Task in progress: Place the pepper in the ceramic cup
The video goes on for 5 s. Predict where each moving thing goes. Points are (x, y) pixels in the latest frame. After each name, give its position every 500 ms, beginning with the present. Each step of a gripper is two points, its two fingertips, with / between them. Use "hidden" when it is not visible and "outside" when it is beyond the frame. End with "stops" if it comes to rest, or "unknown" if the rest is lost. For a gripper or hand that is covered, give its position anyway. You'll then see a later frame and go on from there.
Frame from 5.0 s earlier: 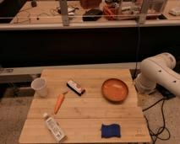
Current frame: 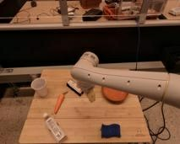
robot's right gripper: (92, 101)/(80, 84) (91, 101)/(78, 85) (88, 101)/(76, 86) (87, 102)/(74, 87) (85, 102)/(72, 88) (83, 102)/(70, 89) (81, 103)/(67, 91) (79, 104)/(65, 92) (77, 104)/(62, 93) (76, 106)/(61, 96) (75, 106)/(60, 97)

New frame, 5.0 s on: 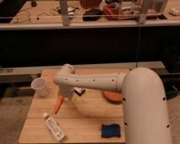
robot's right gripper: (75, 106)/(60, 97) (74, 107)/(59, 98) (74, 107)/(59, 99) (74, 107)/(59, 99) (74, 107)/(58, 100) (74, 107)/(58, 100) (74, 108)/(58, 101) (74, 108)/(58, 101) (75, 108)/(58, 102) (75, 108)/(58, 103) (75, 109)/(58, 103)

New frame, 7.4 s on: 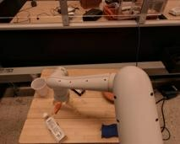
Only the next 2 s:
robot's right gripper: (74, 109)/(56, 105) (73, 107)/(55, 104) (73, 105)/(55, 101) (72, 104)/(55, 100) (72, 103)/(55, 99)

